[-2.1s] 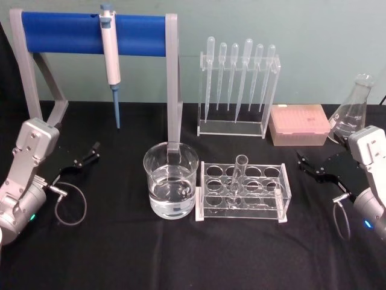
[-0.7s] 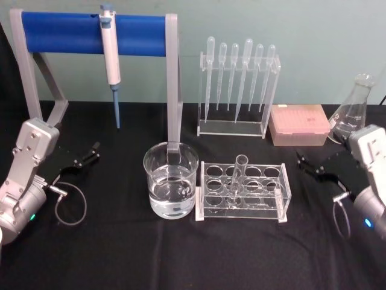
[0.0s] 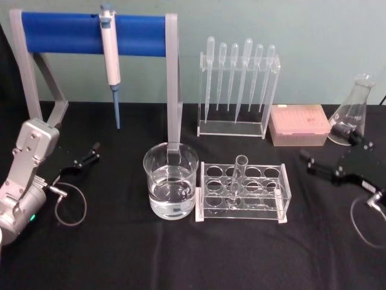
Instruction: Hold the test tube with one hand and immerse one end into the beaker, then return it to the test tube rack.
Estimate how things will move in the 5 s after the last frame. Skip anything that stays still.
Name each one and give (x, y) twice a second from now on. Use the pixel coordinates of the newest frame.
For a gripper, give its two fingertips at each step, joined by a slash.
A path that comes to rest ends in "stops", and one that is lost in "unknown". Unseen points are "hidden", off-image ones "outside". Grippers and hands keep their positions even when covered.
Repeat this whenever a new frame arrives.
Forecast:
clear glass test tube: (237, 182) (237, 182) (237, 182) (237, 182) (237, 182) (237, 182) (239, 176) (243, 162) (247, 148) (249, 141) (250, 138)
robot's right gripper: (302, 159)/(331, 134) (282, 201)/(299, 164) (260, 209)/(273, 168) (240, 204)/(253, 164) (227, 194)/(240, 156) (228, 191)/(239, 160) (232, 182)/(237, 168) (241, 168)/(245, 158) (244, 145)/(248, 136) (248, 123)/(252, 114) (248, 125)/(251, 116)

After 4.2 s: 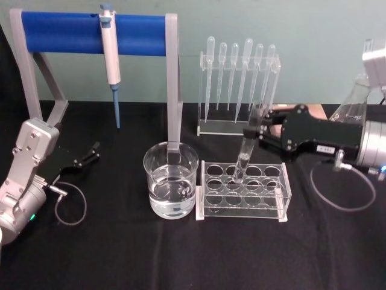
clear glass test tube: (249, 143) (249, 140) (250, 137) stops
robot's right gripper: (247, 134)/(251, 125) (248, 124)/(252, 115) stops

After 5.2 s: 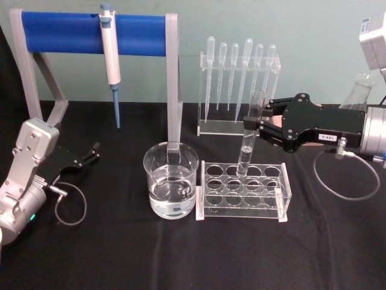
clear glass test tube: (250, 134) (230, 126) (209, 118) (191, 115) (182, 137) (175, 156) (176, 165) stops
robot's right gripper: (248, 125)/(251, 116) (248, 125)/(251, 116) (233, 120)/(236, 110) (182, 101)/(186, 91) (169, 119)/(173, 110) (170, 147)/(174, 139) (170, 159)/(174, 151) stops

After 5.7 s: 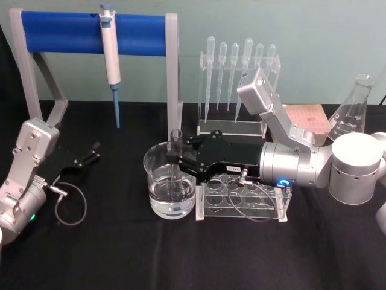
clear glass test tube: (176, 166) (176, 166) (176, 166) (176, 166) (176, 166) (176, 166) (176, 166) (185, 159) (206, 144) (227, 129) (245, 131)
robot's right gripper: (171, 159)/(175, 150) (171, 159)/(175, 150) (171, 159)/(175, 150) (171, 159)/(175, 150) (171, 159)/(175, 150) (171, 159)/(175, 150) (171, 159)/(175, 150) (171, 159)/(175, 150) (173, 131)/(177, 122) (205, 98)/(209, 88) (253, 129)/(257, 119)

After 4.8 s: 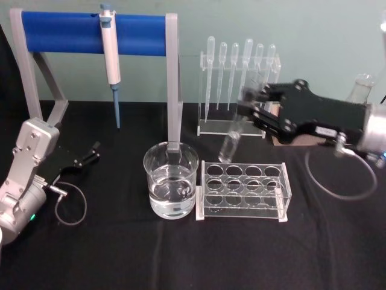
clear glass test tube: (240, 120) (253, 148) (251, 152) (247, 160) (242, 170) (243, 175) (245, 178) stops
robot's right gripper: (239, 109)/(244, 99) (255, 143)/(259, 134) (250, 143)/(255, 135) (246, 152)/(250, 143) (240, 164)/(244, 155) (238, 166)/(244, 157) (234, 169)/(248, 144) (247, 136)/(271, 106) (287, 106)/(323, 93) (291, 126)/(328, 117) (284, 137)/(319, 127)

